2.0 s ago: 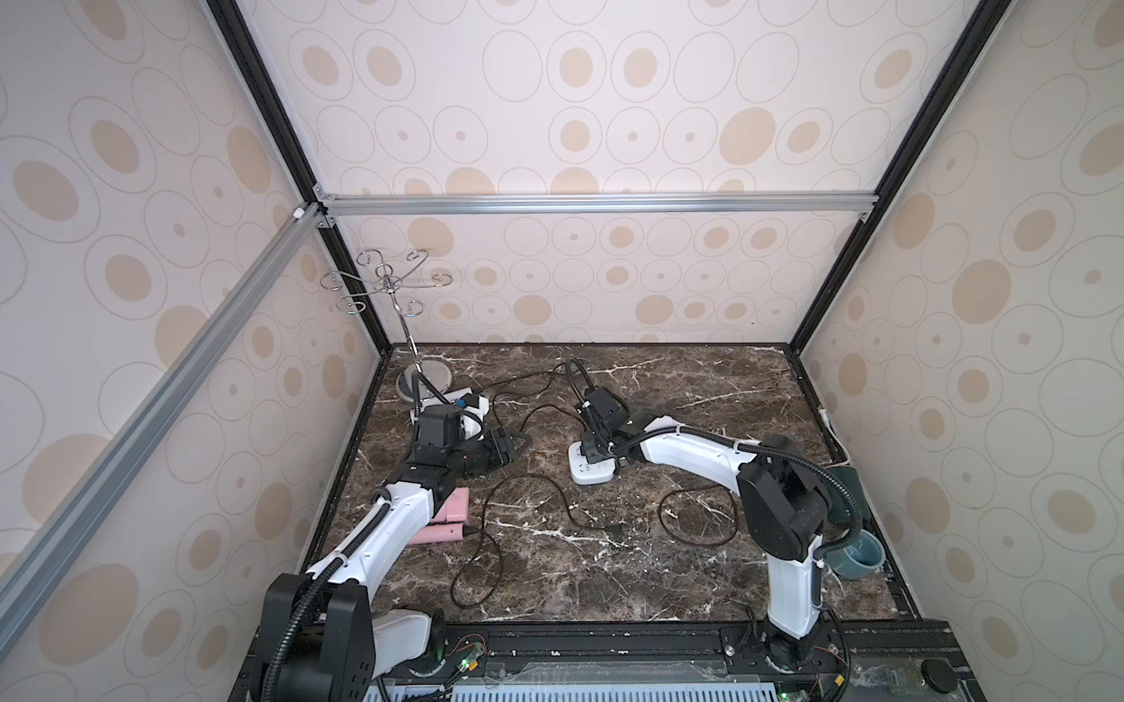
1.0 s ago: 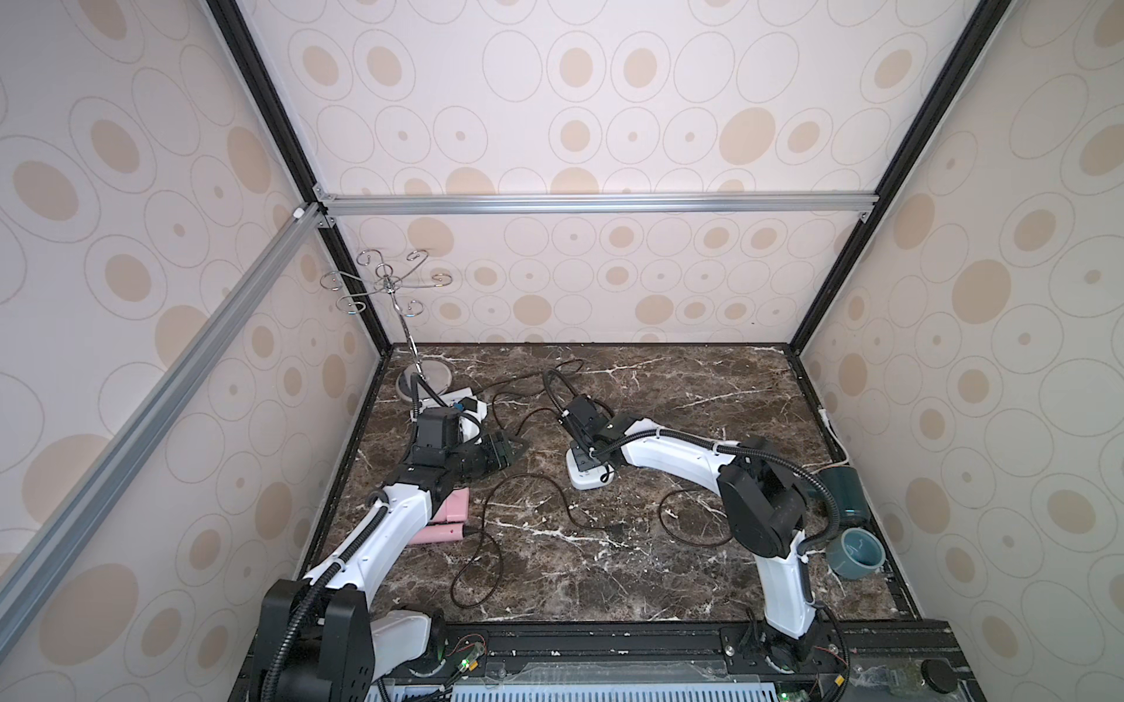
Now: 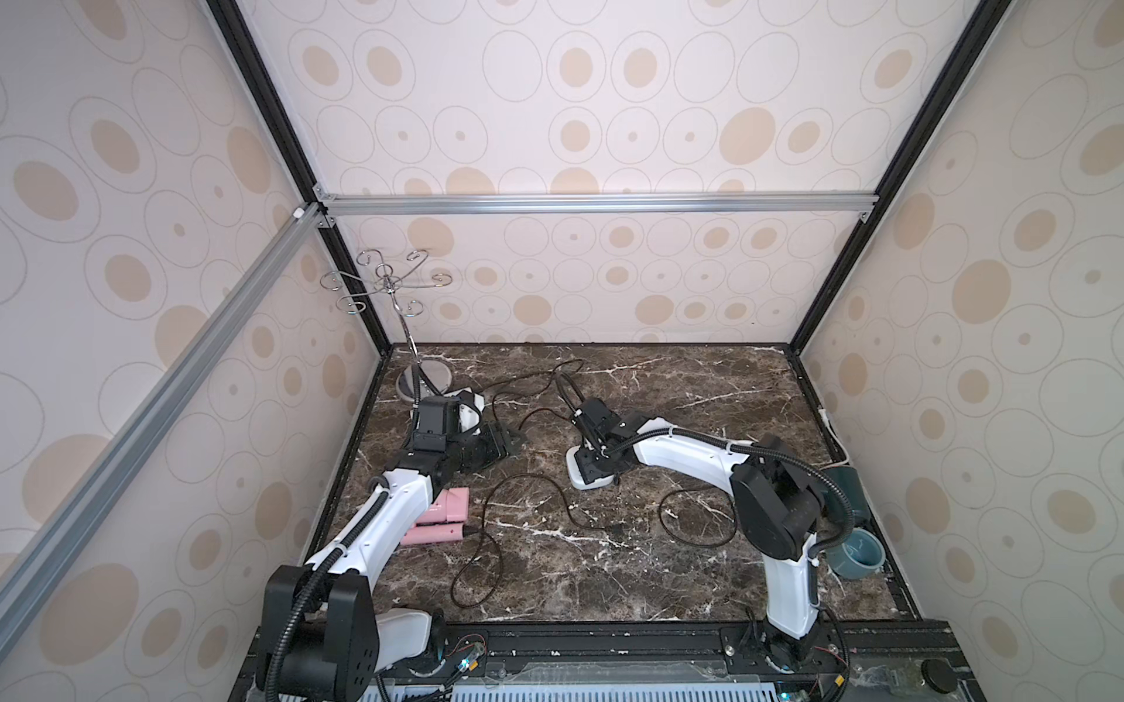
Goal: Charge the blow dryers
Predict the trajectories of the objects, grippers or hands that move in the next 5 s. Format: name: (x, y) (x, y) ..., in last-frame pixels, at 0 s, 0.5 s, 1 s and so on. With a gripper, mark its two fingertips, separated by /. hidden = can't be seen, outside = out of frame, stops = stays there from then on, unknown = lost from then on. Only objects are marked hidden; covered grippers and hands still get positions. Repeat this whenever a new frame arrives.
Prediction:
black plug of pink dryer: (613, 530) (613, 530) (613, 530) (613, 530) (613, 530) (610, 518) (601, 502) (586, 481) (570, 460) stops
robot's left gripper: (506, 448)/(524, 437) (504, 442)/(523, 432) (502, 447)/(522, 437) (498, 451)/(518, 441) (497, 466)/(517, 455) (498, 468)/(518, 458) (528, 476)/(543, 471) (562, 466)/(574, 465) (572, 451)/(575, 450) stops
robot's right gripper: (582, 469)/(606, 461) (582, 467)/(609, 458) (599, 482)/(622, 469) (616, 528)/(633, 512) (608, 535)/(621, 518) (612, 528)/(615, 525) (593, 497)/(596, 496) (570, 471)/(571, 471) (568, 467)/(567, 467) (569, 472)/(567, 472) (572, 478)/(571, 478)

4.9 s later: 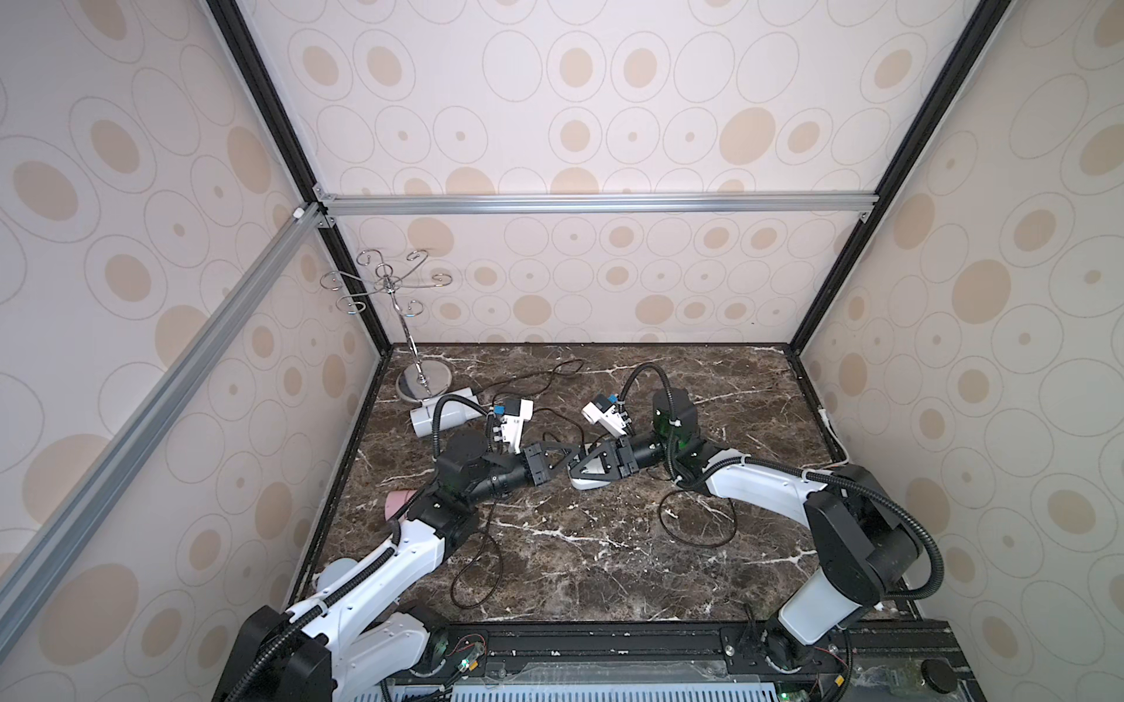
robot's right gripper: (571, 477)/(570, 478) (574, 474)/(573, 475) (590, 457)/(590, 458) (642, 433)/(654, 430) (644, 440)/(656, 437) (648, 452)/(660, 449) stops

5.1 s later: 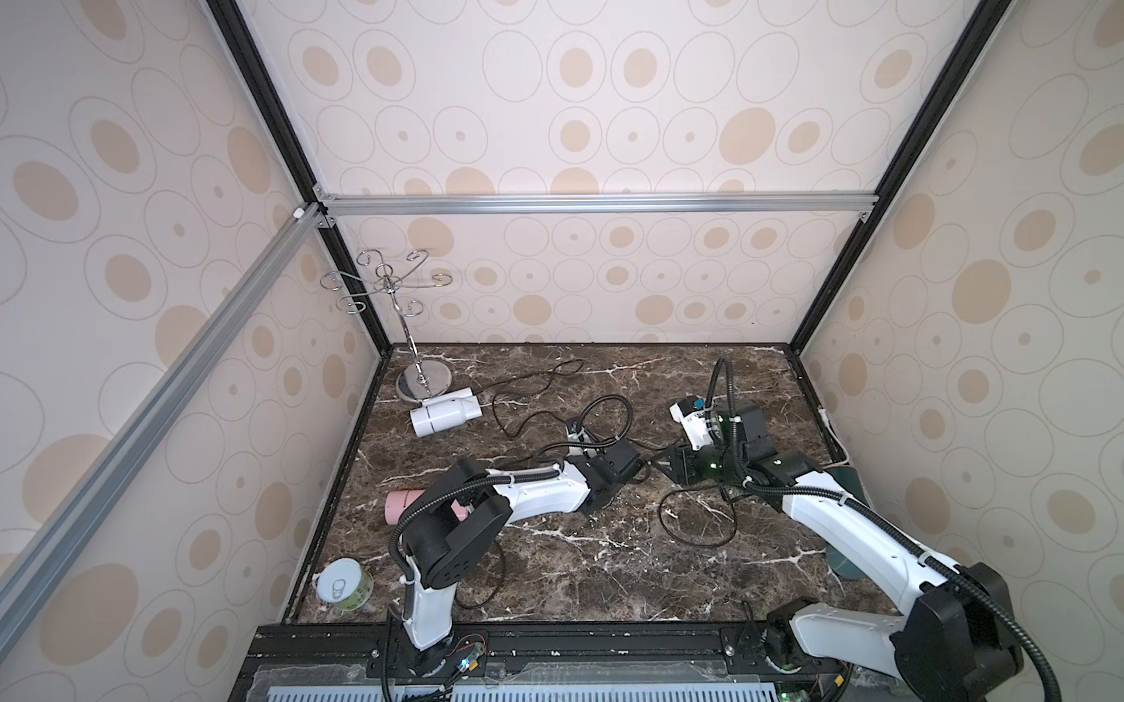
white power strip: hidden (595, 479) (594, 487) (595, 498) (597, 503) (602, 482) stops
robot's left gripper: (578, 462)/(583, 460) (585, 471)/(590, 470) (588, 482)/(594, 481) (588, 497)/(594, 496) (588, 504)/(593, 503) (595, 480)/(600, 479) (587, 481)/(609, 480) (563, 453)/(608, 453) (450, 425)/(499, 425) (429, 454)/(475, 452) (418, 440)/(463, 436)
robot's right gripper: (651, 458)/(664, 454) (651, 458)/(664, 454) (654, 456)/(667, 452) (661, 451)/(674, 447) (663, 455)/(676, 451) (661, 459)/(674, 455) (657, 460)/(674, 456) (658, 437)/(696, 427) (712, 419)/(760, 413) (721, 443)/(764, 443) (714, 436)/(756, 434)

